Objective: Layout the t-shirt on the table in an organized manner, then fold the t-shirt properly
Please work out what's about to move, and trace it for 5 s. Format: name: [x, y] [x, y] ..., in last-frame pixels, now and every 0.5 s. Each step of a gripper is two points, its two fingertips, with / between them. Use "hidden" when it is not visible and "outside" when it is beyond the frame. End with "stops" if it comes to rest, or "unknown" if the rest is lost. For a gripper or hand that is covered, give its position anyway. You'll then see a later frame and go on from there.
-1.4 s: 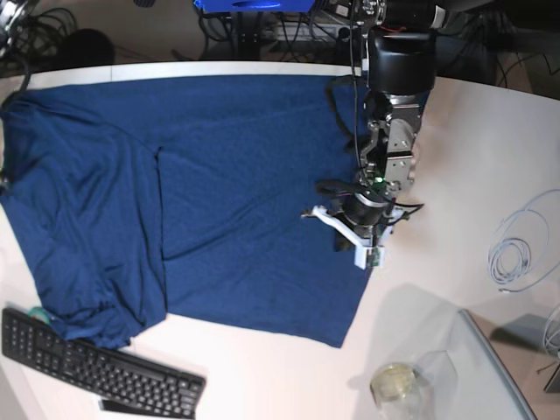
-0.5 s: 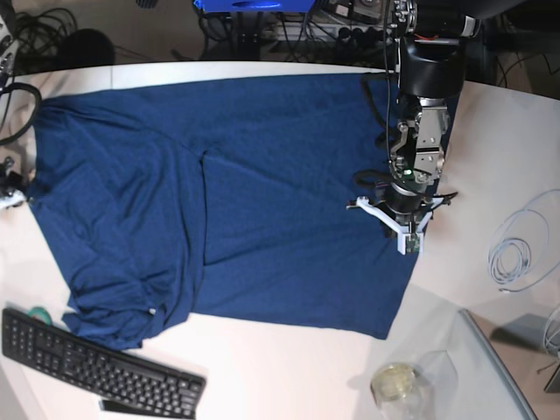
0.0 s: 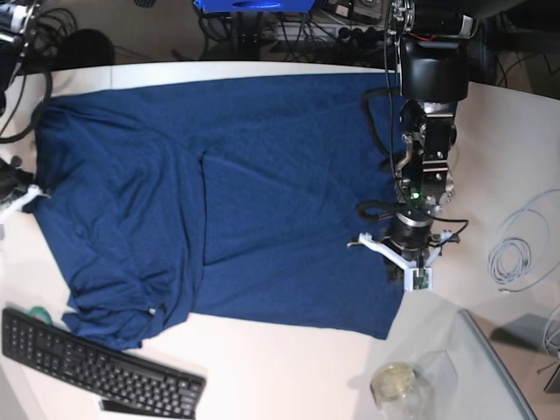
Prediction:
blue t-shirt: [236, 199] [236, 199] [236, 199] [236, 199] [236, 199] [236, 199] [235, 199] [235, 198] [235, 196] [233, 189] [232, 187]
robot's left gripper: [394, 276]/[394, 276] [460, 186]/[460, 186] [490, 170]/[490, 170] [490, 168]/[490, 168] [490, 168]/[490, 168] [491, 168]/[491, 168] [489, 170]/[489, 170] [444, 187]/[444, 187] [421, 207]/[421, 207] [425, 218]/[425, 218] [425, 221]/[425, 221]
robot's right gripper: [30, 215]/[28, 214] [94, 215]/[70, 218] [133, 207]/[104, 215] [116, 207]/[116, 207] [131, 215]/[104, 222] [124, 208]/[122, 209] [107, 189]/[106, 189] [78, 153]/[77, 153] [82, 106]/[81, 107] [74, 80]/[73, 80] [79, 80]/[67, 82]

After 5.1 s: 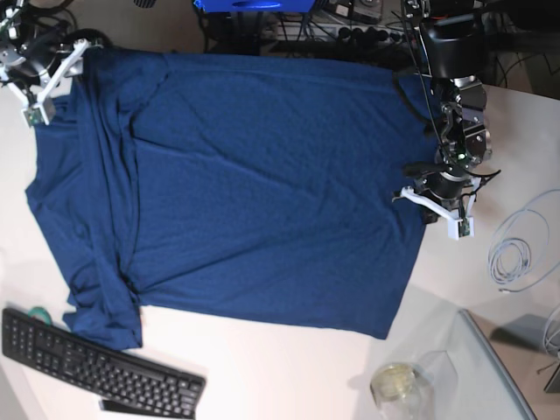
blue t-shirt: [232, 187] [228, 196] [225, 205] [222, 211] [222, 211] [222, 211] [221, 209] [221, 209] [221, 208] [220, 206] [220, 203]
robot's left gripper: [426, 221]/[426, 221] [398, 222]/[398, 222] [397, 246]/[397, 246] [385, 285]/[385, 285] [438, 237]/[438, 237] [467, 175]/[467, 175] [470, 174]/[470, 174] [470, 174]/[470, 174] [470, 175]/[470, 175] [461, 180]/[461, 180] [410, 200]/[410, 200]
robot's right gripper: [85, 84]/[59, 89] [48, 184]/[47, 184] [49, 216]/[47, 215] [30, 258]/[28, 257] [74, 229]/[42, 228] [81, 191]/[51, 188] [84, 175]/[81, 176] [94, 171]/[72, 174] [81, 165]/[81, 165] [91, 123]/[90, 123] [59, 134]/[32, 133]

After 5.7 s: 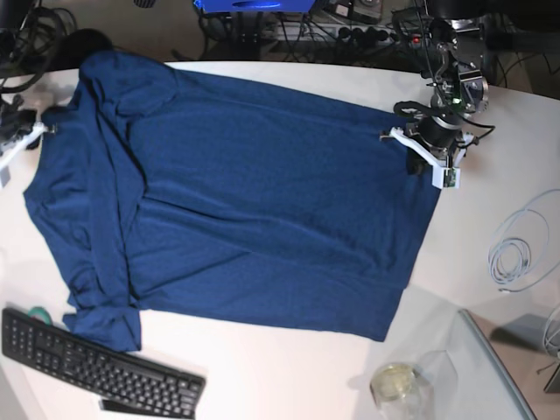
blue t-shirt: [220, 199] [220, 199] [215, 213] [213, 218] [213, 218] [213, 218] [213, 218] [213, 217] [213, 213] [214, 207] [214, 203]
robot's left gripper: [412, 171]/[412, 171] [415, 183]/[415, 183] [407, 196]/[407, 196] [417, 197]/[417, 197] [423, 164]/[423, 164] [425, 145]/[425, 145] [432, 162]/[432, 162] [432, 161]/[432, 161] [429, 171]/[429, 171] [431, 172]/[431, 172] [380, 178]/[380, 178]
robot's right gripper: [34, 149]/[33, 149] [52, 146]/[51, 146] [37, 193]/[35, 193] [18, 216]/[17, 216] [75, 163]/[73, 163] [80, 167]/[75, 168] [98, 171]/[70, 176] [86, 166]/[84, 166] [98, 118]/[96, 118] [72, 83]/[71, 84] [104, 73]/[79, 85]

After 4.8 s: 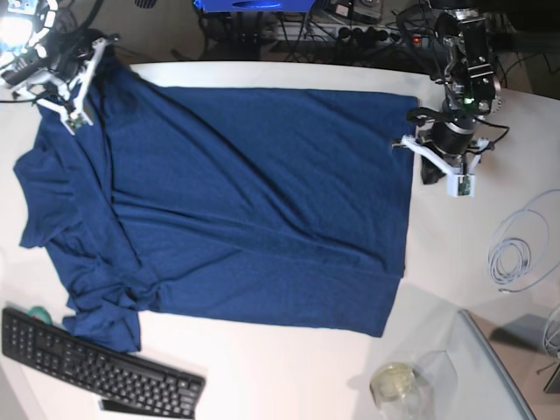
robot's left gripper: [423, 181]/[423, 181] [378, 162]/[378, 162] [383, 147]/[383, 147] [403, 159]/[403, 159] [423, 174]/[423, 174] [466, 159]/[466, 159] [464, 148]/[464, 148] [462, 141]/[462, 141] stops
robot's right gripper: [90, 80]/[87, 82] [56, 149]/[36, 152] [47, 166]/[47, 166] [46, 182]/[45, 183] [45, 181]/[19, 187] [84, 194]/[60, 203] [117, 266]/[94, 271] [117, 256]/[103, 258] [95, 259]/[94, 260] [116, 288]/[115, 288] [187, 296]/[186, 296]

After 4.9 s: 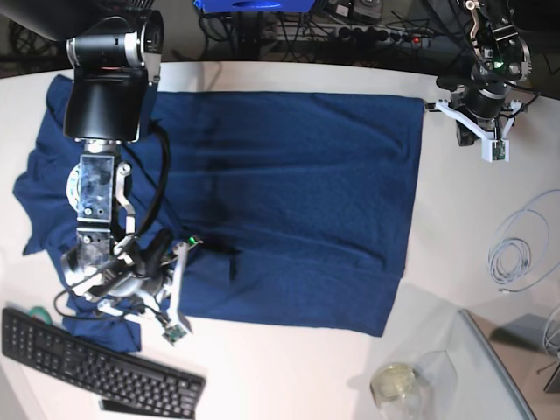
robot's left gripper: [463, 142]/[463, 142] [464, 142]/[463, 142] [464, 141]/[464, 141] [465, 142]/[465, 142] [464, 141]/[464, 141] [464, 141]/[464, 141] [464, 141]/[464, 141] [461, 132]/[460, 132] [461, 134]/[461, 134] [469, 142]/[469, 142] [479, 141]/[479, 141]
robot's right gripper: [174, 294]/[173, 295] [208, 280]/[196, 289] [241, 241]/[213, 261] [222, 252]/[199, 265] [213, 263]/[210, 265] [225, 264]/[210, 272] [225, 275]/[201, 285] [208, 270]/[204, 271] [209, 283]/[208, 284] [271, 290]/[270, 291] [288, 284]/[287, 285]

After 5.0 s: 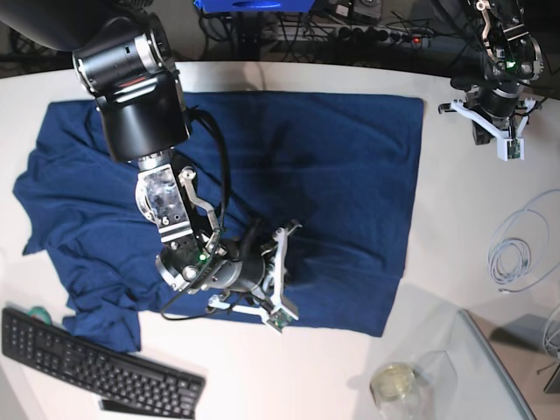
blue t-shirt: [219, 209] [220, 210] [220, 210] [220, 210] [220, 210] [220, 210] [220, 209] [220, 209] [220, 209] [220, 205] [220, 196]
robot's left gripper: [479, 141]/[479, 141] [484, 133]/[484, 133] [490, 126]/[490, 126] [475, 92]/[450, 101] [438, 104]/[404, 115] [411, 115]/[396, 120] [407, 111]/[406, 112] [409, 114]/[408, 114] [409, 113]/[408, 113] [413, 106]/[411, 106] [433, 99]/[432, 99]
robot's right gripper: [288, 284]/[287, 285] [316, 275]/[315, 276] [324, 257]/[294, 286] [147, 226]/[112, 231] [52, 168]/[22, 156] [28, 145]/[3, 127] [62, 124]/[40, 105] [66, 140]/[46, 121] [70, 138]/[58, 127] [64, 119]/[63, 118] [51, 113]/[51, 113]

